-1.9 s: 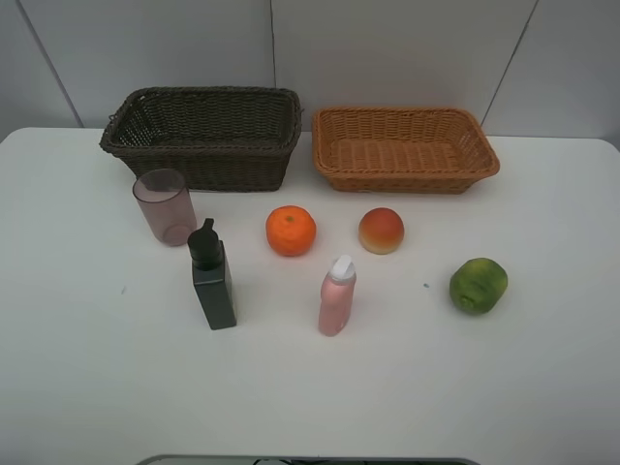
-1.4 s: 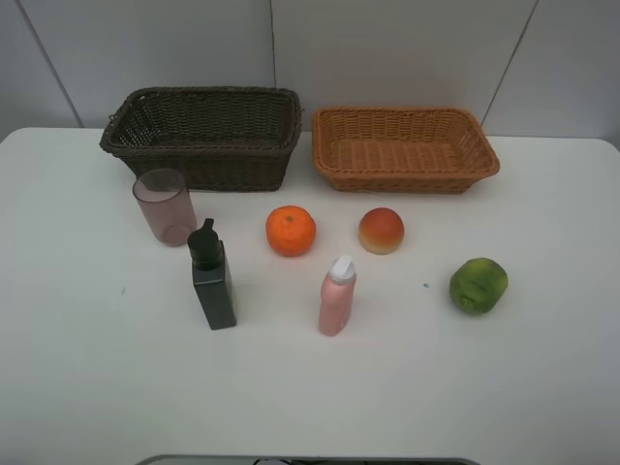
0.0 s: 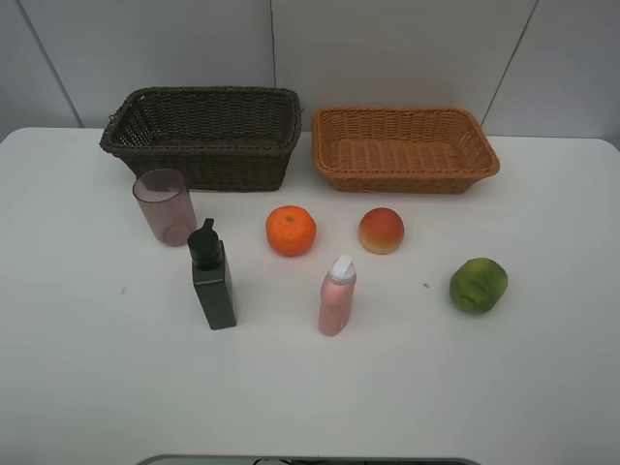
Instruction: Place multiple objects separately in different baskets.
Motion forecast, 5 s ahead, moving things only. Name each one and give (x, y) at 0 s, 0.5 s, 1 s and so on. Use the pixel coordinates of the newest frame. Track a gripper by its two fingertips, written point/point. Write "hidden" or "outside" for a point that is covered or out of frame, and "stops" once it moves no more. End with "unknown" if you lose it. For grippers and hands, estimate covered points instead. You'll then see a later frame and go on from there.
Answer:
green fruit: (479, 286) (479, 286) (479, 286) (479, 286) (479, 286) (479, 286) (482, 287) (483, 284) (487, 225) (473, 186) (447, 160)
black robot gripper: outside (530, 212)/(617, 226) (480, 238)/(566, 258) (460, 253)/(539, 284) (445, 268)/(520, 299) (439, 279)/(513, 310) (450, 290)/(503, 309) (451, 287)/(502, 306) (453, 233)/(510, 241) (441, 197)/(496, 198) (419, 171)/(468, 169)

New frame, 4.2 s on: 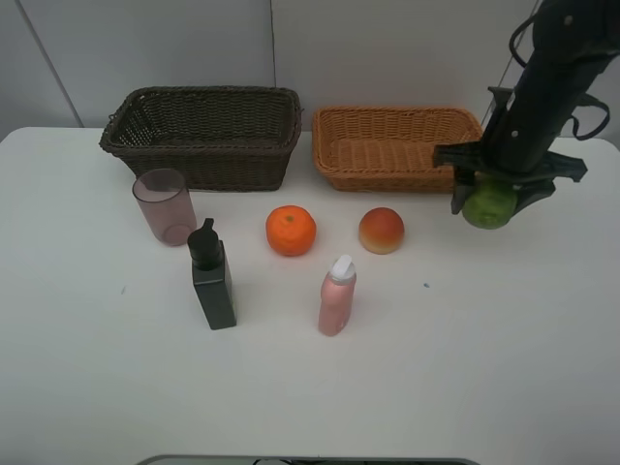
green fruit: (489, 201) (463, 176) (436, 150) (420, 137) (417, 140) (414, 143) (412, 144) hidden hidden hidden hidden
black robot gripper: (454, 212)/(512, 215) (432, 186)/(484, 186) (410, 161)/(456, 158) (397, 141)/(442, 136) (394, 128)/(444, 124) (390, 115)/(447, 112) (381, 128)/(444, 123) (361, 178)/(432, 169) (348, 208)/(419, 200) (347, 215)/(415, 209) (348, 219)/(415, 214)

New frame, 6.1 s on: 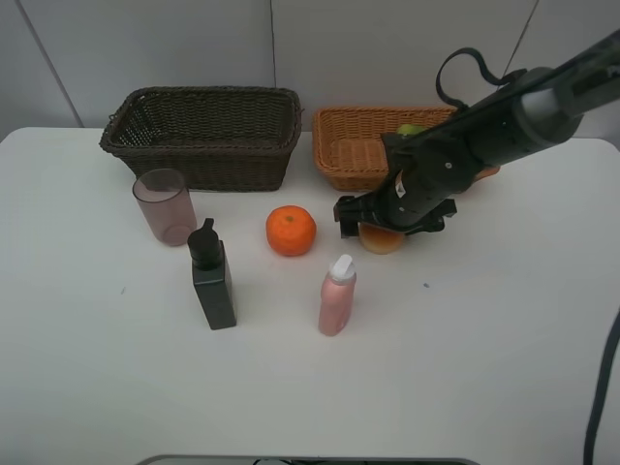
red-yellow peach: (382, 231) (382, 231) (382, 231) (399, 212) (427, 162) (443, 135) (446, 140) (448, 145) (448, 154) (448, 161) (448, 161)
black robot gripper: (347, 236)/(410, 232) (353, 237)/(407, 233) (358, 238)/(404, 234) (374, 219)/(421, 214) (400, 169)/(452, 161) (418, 140)/(468, 133) (424, 143)/(469, 136) (420, 143)/(465, 136) (401, 140)/(455, 129) (380, 141)/(438, 126) (337, 179)/(378, 163)

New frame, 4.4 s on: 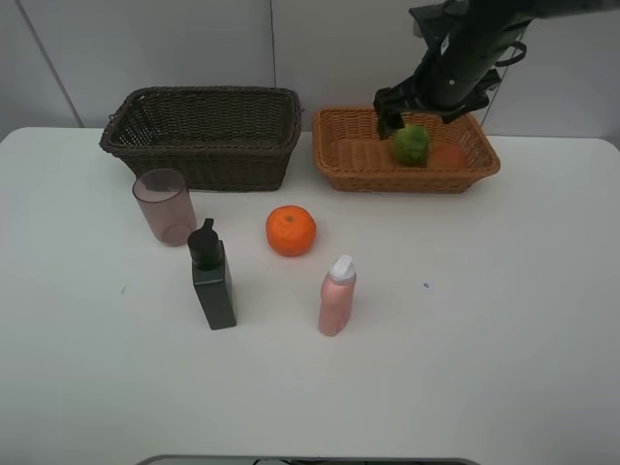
pink bottle with white cap: (337, 296) (337, 296) (337, 296) (337, 296) (337, 296) (337, 296) (337, 296) (342, 300) (346, 300) (346, 265) (326, 143)
black robot gripper: (385, 137)/(446, 122) (342, 175)/(386, 159) (300, 213)/(325, 196) (300, 215)/(371, 190) (312, 234)/(398, 227) (309, 245)/(397, 249) (301, 269)/(387, 279) (325, 287)/(372, 289) (332, 288)/(369, 288) (331, 252)/(369, 250) (310, 127)/(350, 122)

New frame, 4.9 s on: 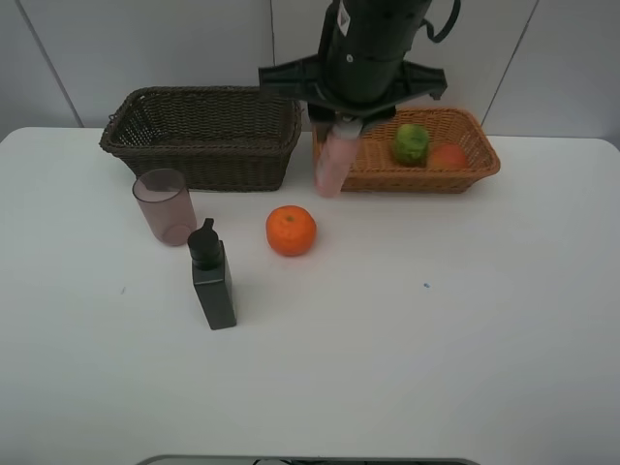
pink bottle with white cap: (338, 155) (287, 107) (254, 85) (251, 104) (251, 114) (253, 119) stops
black robot gripper: (322, 139)/(363, 134) (274, 86)/(308, 85) (245, 63)/(272, 65) (242, 87)/(267, 88) (240, 84)/(282, 82) (239, 65)/(307, 58) (243, 64)/(327, 51) (274, 133)/(333, 112) (317, 230)/(340, 219) (300, 236)/(328, 225) (292, 243)/(317, 229)

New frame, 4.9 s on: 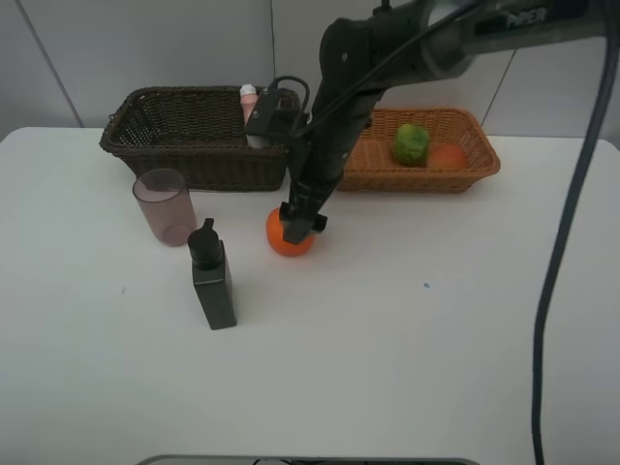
orange: (291, 231) (291, 231) (291, 231) (291, 231) (292, 231) (293, 229) (295, 208) (320, 165) (358, 133) (365, 128) (361, 133)
black robot gripper: (292, 242)/(317, 229) (292, 248)/(316, 233) (287, 257)/(311, 242) (282, 263)/(306, 246) (281, 258)/(303, 239) (282, 256)/(304, 238) (284, 237)/(308, 218) (301, 191)/(334, 172) (333, 144)/(374, 131) (341, 135)/(383, 124) (337, 140)/(379, 129)

